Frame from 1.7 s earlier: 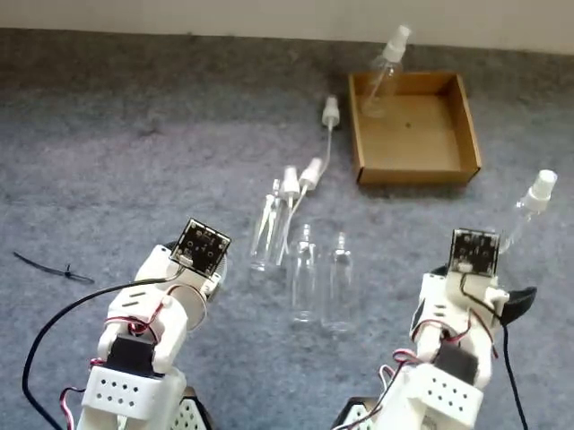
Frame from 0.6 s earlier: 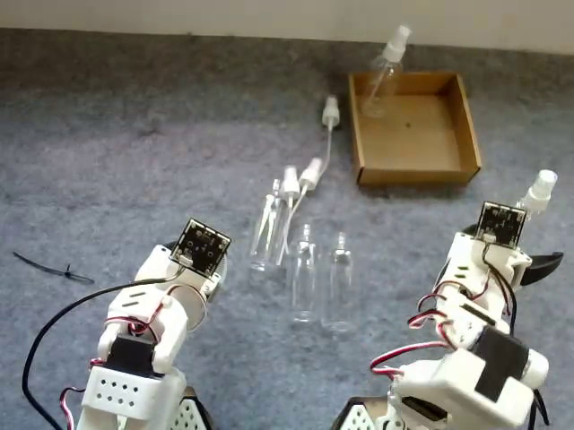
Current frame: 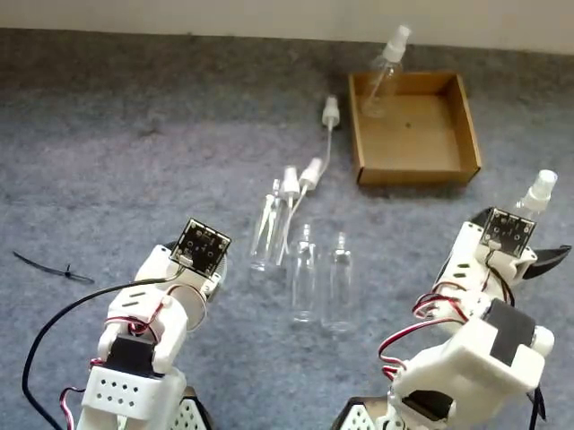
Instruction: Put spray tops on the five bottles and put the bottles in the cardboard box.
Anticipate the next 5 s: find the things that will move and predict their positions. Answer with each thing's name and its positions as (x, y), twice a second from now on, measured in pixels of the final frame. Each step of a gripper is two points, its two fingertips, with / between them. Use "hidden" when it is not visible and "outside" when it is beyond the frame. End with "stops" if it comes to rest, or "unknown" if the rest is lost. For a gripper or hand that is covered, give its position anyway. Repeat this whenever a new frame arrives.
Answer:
clear bottle with white spray top: (518, 224) (517, 223) (516, 221) (511, 194) (500, 127) (489, 60) (452, 42) (441, 47) (440, 51) (441, 55) (441, 56)
right gripper: (494, 208)/(571, 247) (495, 205)/(556, 237) (496, 202)/(540, 227) (492, 177)/(526, 195) (479, 118)/(515, 132) (467, 59)/(504, 68) (432, 32)/(467, 41) (421, 35)/(455, 44) (421, 39)/(454, 47) (422, 43)/(454, 52) (422, 46)/(455, 54)

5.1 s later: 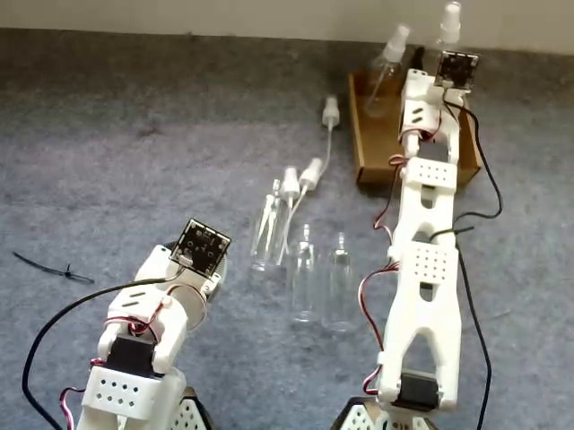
clear bottle with white spray top: (440, 56) (442, 57) (440, 69) (439, 72) (439, 72) (440, 72) (440, 72) (437, 73) (432, 74) stops
right gripper: (422, 47)/(455, 54) (425, 50)/(456, 56) (423, 58)/(453, 64) (425, 58)/(454, 64) (428, 56)/(456, 62) (429, 55)/(458, 61) (429, 55)/(459, 61) (430, 53)/(471, 62) (431, 48)/(491, 64) (436, 36)/(500, 54) (443, 20)/(509, 39)

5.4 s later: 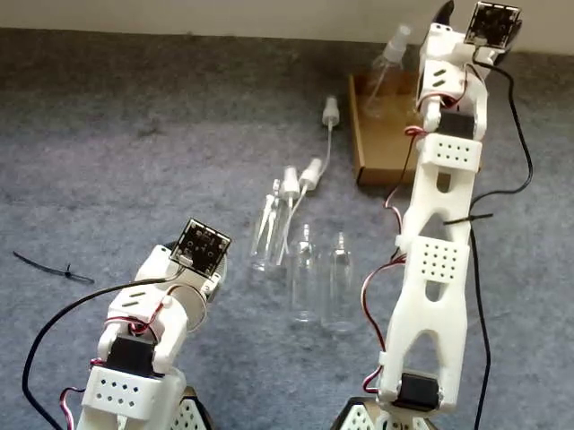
left gripper: (189, 248)/(213, 259) (189, 248)/(213, 259) (189, 248)/(213, 259) (189, 249)/(213, 260) (189, 250)/(213, 261) (189, 250)/(213, 261) (189, 251)/(213, 261) (189, 251)/(213, 262) (189, 251)/(213, 262) (189, 251)/(213, 262) (167, 237)/(191, 245)
right gripper: (452, 1)/(521, 21) (468, 0)/(541, 0) (498, 0)/(565, 13) (443, 112)/(498, 119) (394, 205)/(438, 207) (364, 224)/(406, 221) (333, 243)/(374, 235) (318, 259)/(358, 248) (326, 279)/(368, 271) (328, 305)/(368, 296) (326, 303)/(369, 297)

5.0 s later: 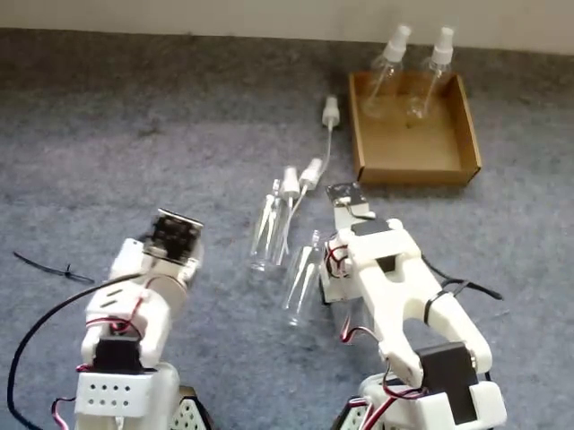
clear plastic bottle: (348, 287) (358, 288) (358, 288) (360, 284) stops
clear plastic bottle: (267, 228) (267, 228) (265, 227) (267, 227) (268, 228) (268, 228) (265, 228) (265, 228) (262, 233) (241, 233) (241, 233)
white spray top with tube: (288, 208) (288, 208) (288, 208) (288, 208) (288, 208) (284, 211) (284, 212) (284, 212) (281, 200) (257, 189) (220, 172)
white spray top with tube: (300, 198) (300, 198) (300, 198) (300, 198) (300, 198) (296, 199) (296, 199) (297, 199) (292, 173) hidden (231, 145)
left gripper: (167, 237)/(191, 245) (130, 219)/(154, 224) (185, 177)/(208, 186) (245, 172)/(267, 184) (272, 161)/(308, 168) (281, 175)/(316, 180) (275, 165)/(313, 167) (272, 168)/(300, 170) (270, 178)/(287, 180) (249, 172)/(259, 174) (212, 165)/(221, 166)
right gripper: (326, 303)/(369, 297) (335, 299)/(375, 295) (335, 295)/(374, 292) (337, 289)/(375, 286) stops

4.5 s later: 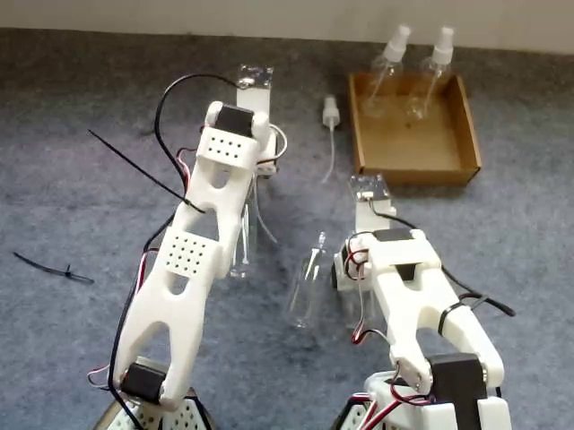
clear plastic bottle: (241, 233) (241, 233) (250, 233) (256, 232) stops
white spray top with tube: (257, 189) (220, 172) (152, 176) (135, 189) (101, 186) stops
white spray top with tube: hidden (231, 145) (184, 142) (171, 135) (173, 130) (173, 130) (173, 130) hidden hidden hidden (176, 213)
left gripper: (249, 172)/(259, 174) (212, 165)/(221, 166) (148, 172)/(159, 174) (127, 174)/(145, 178) (97, 156)/(135, 158) (134, 127)/(170, 131) (170, 99)/(206, 104) (176, 115)/(204, 122) (167, 134)/(186, 139) (167, 155)/(181, 161) (178, 181)/(195, 188)
right gripper: (337, 288)/(376, 286) (337, 288)/(376, 286) (337, 288)/(376, 286) (337, 288)/(376, 286) (337, 288)/(376, 286) (337, 288)/(376, 286) (337, 288)/(376, 286) (337, 288)/(376, 286) (337, 288)/(376, 286) (339, 286)/(378, 283) (342, 281)/(382, 276)

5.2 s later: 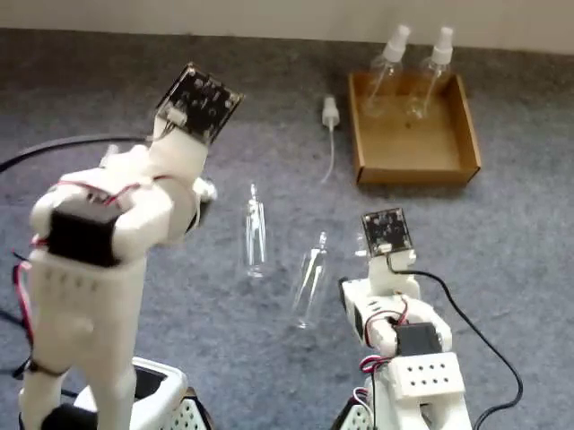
clear plastic bottle: (369, 278) (366, 289) (366, 290) (366, 290) (366, 290) (366, 290) (354, 278) (318, 260) (274, 291) (288, 295) (305, 276)
white spray top with tube: (176, 213) (143, 211) (144, 220) (146, 222) (146, 222) (139, 202) (129, 183) (131, 205) (119, 219) (166, 178) (197, 158)
left gripper: (182, 192)/(201, 199) (153, 188)/(168, 193) (146, 180)/(163, 187) (143, 170)/(168, 181) (150, 193)/(181, 208) (146, 175)/(163, 183) (121, 145)/(146, 149) (88, 152)/(133, 154) (61, 184)/(102, 191) (119, 134)/(158, 138) (151, 111)/(191, 112)
right gripper: (343, 279)/(384, 273) (343, 293)/(382, 286) (343, 294)/(381, 288) (343, 294)/(381, 288) (343, 294)/(381, 288) (343, 294)/(381, 288) (329, 278)/(368, 269) (289, 256)/(328, 237) (236, 294)/(274, 255) (256, 304)/(292, 262) (272, 277)/(312, 245)

